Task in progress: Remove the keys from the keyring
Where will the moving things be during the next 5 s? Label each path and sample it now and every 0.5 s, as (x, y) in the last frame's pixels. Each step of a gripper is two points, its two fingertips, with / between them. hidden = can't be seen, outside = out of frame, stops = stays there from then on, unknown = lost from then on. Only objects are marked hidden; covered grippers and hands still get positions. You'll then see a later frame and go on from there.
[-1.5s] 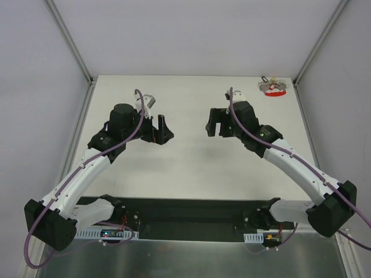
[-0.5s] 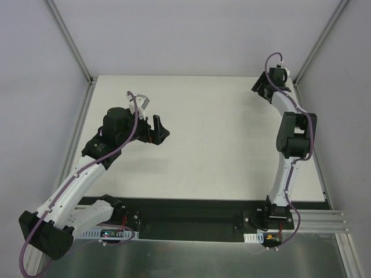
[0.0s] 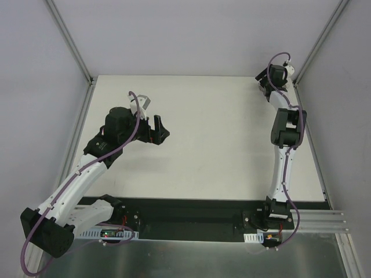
metal key organizer with red handle: (273, 88) (263, 89) (253, 91) (230, 106) (198, 133) (193, 141) stops
key with black tag: hidden hidden hidden hidden (187, 140) (184, 156) (184, 156) (184, 156) (185, 155) (186, 149) (189, 141)
key with yellow tag: hidden hidden hidden (226, 102) (192, 136) (186, 145) (185, 145) (185, 145) (183, 144) (183, 139) (184, 133)
key with red tag: hidden hidden hidden hidden (197, 137) (193, 144) (192, 144) (192, 144) hidden hidden hidden
robot's left gripper: (152, 126)/(170, 132) (152, 127)/(170, 133) (152, 126)/(169, 132) (148, 124)/(167, 130) (143, 123)/(163, 128) (146, 132)/(165, 137) (150, 134)/(167, 138) (149, 138)/(165, 139) (147, 139)/(162, 139) (149, 133)/(163, 132) (161, 137)/(171, 133)
robot's right gripper: (261, 76)/(270, 85) (264, 75)/(269, 85) (255, 81)/(256, 85) (225, 100)/(226, 102) (203, 137)/(206, 138) (191, 145)/(199, 143) (196, 144)/(205, 140) (186, 140)/(196, 144) (190, 141)/(191, 142) (188, 137)/(188, 137) (188, 127)/(188, 127)

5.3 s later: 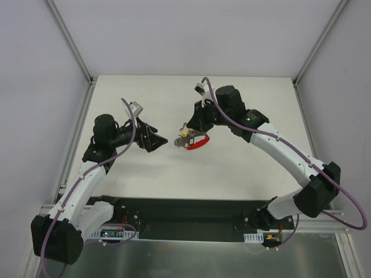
metal key organizer with red handle: (192, 140) (189, 140) (190, 140) (189, 141) (182, 140) (180, 142) (181, 140) (179, 139) (179, 142) (184, 146) (184, 146)
key with black tag: (191, 140) (193, 140) (191, 145) (192, 145) (188, 145) (190, 151) (187, 148) (185, 147) (182, 150) (195, 151) (199, 151)
key with yellow tag: (184, 131) (184, 133) (183, 135) (190, 131) hidden hidden hidden hidden (180, 137) (185, 144) (186, 145)
key with red tag: hidden hidden hidden (187, 144) hidden hidden hidden hidden (177, 145) (183, 150) (187, 152)
robot's left gripper: (159, 130)/(168, 140) (173, 134)/(179, 152) (184, 140)/(185, 146) (186, 137)/(187, 140) (177, 135)/(179, 139) (177, 139)/(179, 143) (177, 138)/(179, 141) (172, 135)/(180, 152) (157, 133)/(172, 151) (173, 144)/(181, 157) (183, 143)/(185, 148)
robot's right gripper: (188, 125)/(188, 125) (188, 128)/(188, 128) (187, 129)/(187, 128) (192, 132)/(202, 121) (197, 130)/(210, 128) (191, 128)/(201, 136) (186, 133)/(191, 139) (185, 126)/(185, 126) (188, 126)/(189, 126) (194, 129)/(194, 129) (196, 128)/(196, 128)

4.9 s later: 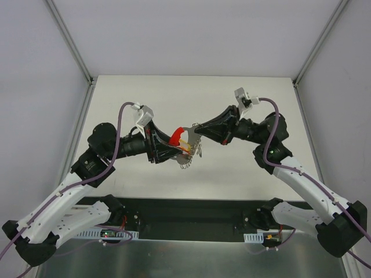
key with black tag: (199, 151) (200, 151) (199, 153) (191, 152) (190, 155) (193, 157) (194, 157) (194, 157) (194, 157) (197, 154) (196, 153)
key with yellow tag: (185, 144) (189, 149) (202, 149) (192, 154) (189, 158) (190, 159) (190, 160) (190, 161) (189, 163) (193, 161) (192, 162)
key with red tag: (185, 151) (195, 158) (196, 160) (185, 159) (183, 161) (187, 165) (188, 165) (187, 164) (187, 163) (190, 163) (190, 163)
robot's left gripper: (181, 143)/(183, 150) (187, 142)/(189, 149) (186, 143)/(187, 143) (178, 130)/(179, 131) (182, 139)/(182, 139) (183, 142)/(183, 143) stops
robot's right gripper: (195, 128)/(195, 128) (196, 130)/(196, 130) (195, 132)/(195, 131) (194, 145)/(197, 133) (192, 159)/(196, 144) (191, 158)/(193, 149) (191, 157)/(193, 149) (191, 156)/(193, 149) (188, 157)/(190, 150) (189, 153)/(190, 150) (192, 152)/(194, 148)

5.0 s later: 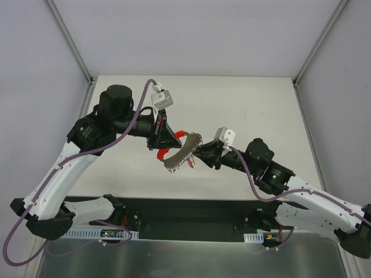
metal key organizer with red handle: (180, 151) (179, 151) (179, 151) (179, 152) (178, 154) (188, 159) (191, 165) (186, 168) (185, 167) stops
robot's left gripper: (183, 144)/(183, 145) (183, 144)/(183, 145) (183, 144)/(183, 145) (182, 145)/(182, 146) (180, 145)/(181, 146) (174, 145)/(179, 151) (172, 148)/(174, 164) (174, 147)/(174, 167) (170, 149)/(171, 172) (173, 150)/(177, 168) (179, 164)/(179, 165)
robot's right gripper: (192, 152)/(194, 148) (190, 154)/(193, 147) (185, 156)/(187, 149) (191, 152)/(191, 151) (194, 160)/(194, 160) (194, 160)/(195, 160) (194, 162)/(194, 161) (192, 165)/(192, 165) (191, 165)/(191, 164) (188, 162)/(188, 161) (194, 165)/(194, 162)

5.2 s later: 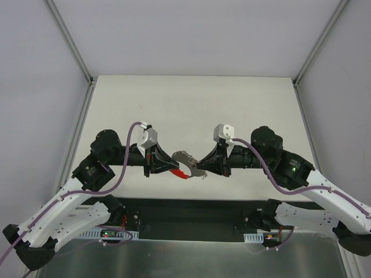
metal key organizer with red handle: (187, 165) (183, 165) (183, 163) (180, 166) (179, 169) (193, 170) (188, 174) (192, 165) (193, 159) (195, 158) (197, 157)
key with black tag: hidden hidden hidden hidden (199, 163) (202, 162) (202, 162) (202, 153) (203, 150) (206, 151) (208, 152)
key with yellow tag: hidden hidden hidden hidden hidden hidden (187, 169) (190, 158) hidden hidden hidden
key with red tag: hidden hidden hidden hidden hidden hidden (188, 170) (191, 160) hidden hidden (205, 160)
robot's left gripper: (180, 165)/(180, 165) (177, 165)/(177, 166) (176, 164)/(176, 165) (173, 168)/(173, 169) (172, 168)/(172, 170) (173, 164)/(173, 174) (176, 150)/(176, 164) (185, 145)/(186, 162) (184, 144)/(189, 162) (189, 156)/(189, 157) (188, 159)/(188, 160)
robot's right gripper: (197, 165)/(197, 164) (200, 165)/(200, 164) (200, 162)/(200, 161) (200, 162)/(200, 162) (200, 164)/(200, 163) (202, 163)/(202, 163) (202, 164)/(202, 163) (203, 154)/(203, 153) (203, 151)/(203, 151) (205, 150)/(206, 150) (209, 154)/(209, 154)

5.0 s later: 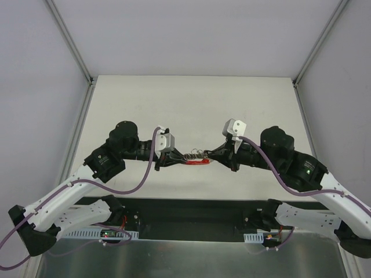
metal key organizer with red handle: (197, 158) (201, 145) (205, 138) (204, 142) (203, 146) (205, 147) (206, 145) (201, 143) (199, 142) stops
key with black tag: (208, 152) (209, 140) (213, 130) (214, 133) (215, 136) hidden hidden hidden hidden (212, 133) (209, 130)
key with red tag: (205, 160) hidden hidden hidden hidden hidden (208, 151) hidden hidden hidden hidden
robot's left gripper: (188, 159)/(188, 160) (196, 147)/(196, 148) (204, 139)/(204, 140) (201, 140)/(201, 141) (195, 140)/(198, 152) (184, 130)/(189, 150) (189, 130)/(195, 149) (185, 130)/(194, 152) (180, 138)/(190, 159) (171, 129)/(183, 149) (185, 129)/(191, 148)
robot's right gripper: (209, 154)/(209, 154) (209, 142)/(209, 142) (212, 129)/(212, 128) (216, 129)/(216, 129) (215, 135)/(215, 135) (213, 137)/(213, 137) (209, 132)/(209, 131) stops

